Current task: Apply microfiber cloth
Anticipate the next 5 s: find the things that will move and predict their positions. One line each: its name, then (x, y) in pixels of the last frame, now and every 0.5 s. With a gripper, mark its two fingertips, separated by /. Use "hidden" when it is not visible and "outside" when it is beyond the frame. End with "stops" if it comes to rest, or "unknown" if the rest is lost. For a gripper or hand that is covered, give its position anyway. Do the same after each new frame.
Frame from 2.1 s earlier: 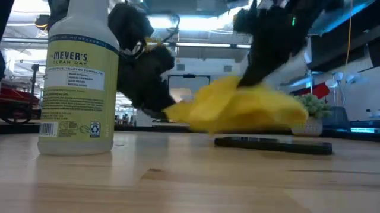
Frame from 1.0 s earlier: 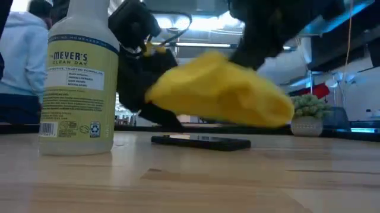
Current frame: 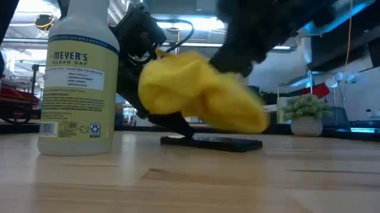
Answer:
yellow microfiber cloth: (202, 92) (229, 125) (236, 131) (236, 134) (265, 135) (277, 136) (206, 117) (271, 136) (201, 118) (262, 118) (215, 121)
right gripper: (205, 70)/(210, 73) (254, 123)/(261, 124) (250, 128)/(257, 129) (248, 127)/(255, 128) (273, 127)/(280, 128) (289, 131)/(296, 131) (215, 107)/(220, 110) (277, 129)/(284, 130) (211, 117)/(217, 119) (247, 92)/(254, 94) (223, 107)/(229, 110)

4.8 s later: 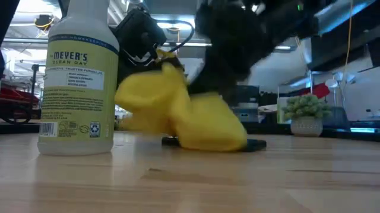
yellow microfiber cloth: (181, 111) (266, 135) (201, 127) (256, 124) (221, 125) (266, 128) (220, 125) (244, 125) (206, 132) (287, 134) (248, 129)
black smartphone: (214, 144) (217, 143) (217, 143) (218, 143) (218, 143) (218, 143) (218, 143) (219, 143) (220, 143) stops
right gripper: (185, 93)/(190, 96) (281, 128)/(289, 130) (213, 115)/(218, 118) (262, 108)/(268, 109) (244, 121)/(251, 123) (284, 123)/(291, 124) (236, 120)/(242, 122) (248, 111)/(254, 113) (216, 127)/(222, 129) (298, 129)/(306, 130) (266, 127)/(273, 128)

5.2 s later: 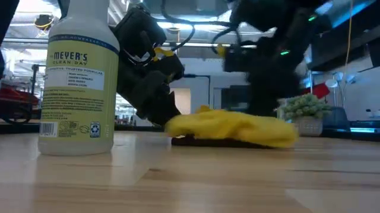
yellow microfiber cloth: (233, 127) (251, 117) (229, 122) (228, 125) (227, 128) (221, 131) (213, 129) (274, 129) (302, 113) (312, 116) (320, 125)
black smartphone: (222, 143) (222, 143) (221, 143) (221, 143) (221, 143) (219, 142) (213, 141) (209, 140) (206, 140) (203, 140) (201, 140)
Meyer's spray bottle: (80, 77) (80, 77) (80, 77) (80, 77) (80, 77) (80, 77) (80, 77) (80, 77) (80, 77) (64, 76) (45, 75)
left gripper: (191, 137)/(195, 134) (191, 137)/(195, 134) (191, 137)/(195, 134) (191, 137)/(195, 134) (191, 137)/(195, 134) (191, 137)/(195, 134) (191, 137)/(195, 134) (191, 137)/(195, 134) (186, 137)/(190, 134) (176, 140)/(180, 137) (165, 143)/(170, 140)
right gripper: (254, 126)/(260, 127) (244, 103)/(250, 105) (239, 122)/(245, 124) (240, 123)/(247, 125) (242, 124)/(249, 126) (234, 125)/(241, 127) (216, 122)/(223, 124) (275, 122)/(281, 123) (297, 101)/(303, 101) (273, 107)/(281, 109) (241, 121)/(253, 126)

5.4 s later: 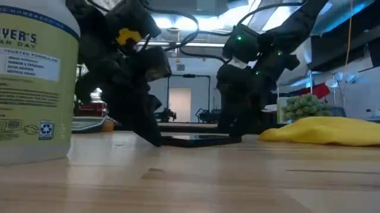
black smartphone: (199, 141) (200, 141) (201, 135) (202, 123) (192, 107) (178, 127) (173, 137) (181, 137) (191, 138) (192, 136) (192, 134)
left gripper: (157, 146)/(162, 143) (161, 146)/(166, 143) (166, 145)/(171, 142) (172, 144)/(177, 140) (173, 143)/(179, 140) (174, 142)/(179, 138) (158, 124)/(163, 120) (156, 138)/(160, 135) (169, 140)/(174, 137) stops
right gripper: (218, 131)/(233, 138) (215, 129)/(229, 137) (212, 119)/(226, 131) (209, 103)/(223, 120) (198, 84)/(205, 103) (190, 99)/(197, 111) (193, 114)/(200, 125) (194, 125)/(204, 133) (191, 130)/(205, 135) (192, 129)/(207, 138) (192, 127)/(209, 141)

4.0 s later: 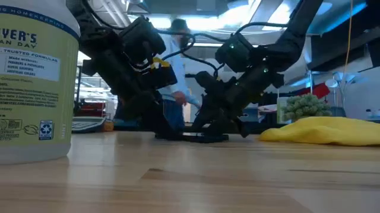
black smartphone: (192, 138) (192, 136) (192, 134) (195, 121) (208, 109) (218, 106) (207, 119) (205, 132) (205, 137) stops
left gripper: (170, 140)/(176, 137) (169, 141)/(175, 137) (169, 141)/(174, 138) (175, 141)/(179, 137) (175, 125)/(179, 122) (174, 93)/(178, 90) (172, 75)/(176, 72) (170, 76)/(175, 72) (160, 84)/(164, 80) (158, 107)/(162, 105) (166, 138)/(170, 136)
right gripper: (191, 130)/(205, 135) (192, 128)/(207, 138) (192, 127)/(209, 141) (190, 114)/(201, 132) (209, 113)/(222, 114) (223, 113)/(231, 109) (213, 120)/(222, 118) (213, 124)/(220, 121) (231, 120)/(237, 118) (239, 122)/(245, 124) (230, 131)/(240, 138)

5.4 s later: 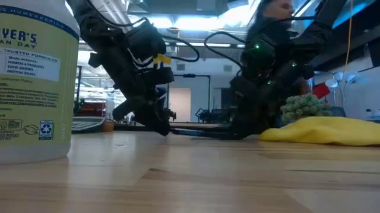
black smartphone: (205, 134) (202, 137) (204, 137) (200, 137) (203, 137) (207, 137) (207, 137) (219, 137) (227, 128) (219, 95) (217, 72)
left gripper: (165, 136)/(171, 130) (163, 138)/(172, 130) (168, 139)/(176, 128) (163, 126)/(170, 119) (168, 131)/(172, 128) (175, 139)/(179, 136) (178, 139)/(181, 134) (195, 139)/(199, 134) (208, 140)/(213, 136) (190, 109)/(193, 106) (192, 65)/(196, 60)
right gripper: (228, 131)/(236, 138) (228, 131)/(236, 138) (227, 131)/(236, 138) (233, 133)/(241, 136) (235, 135)/(241, 132) (231, 133)/(238, 133) (229, 129)/(237, 137) (225, 128)/(236, 138) (218, 127)/(229, 136) (215, 97)/(225, 103) (210, 73)/(221, 76)

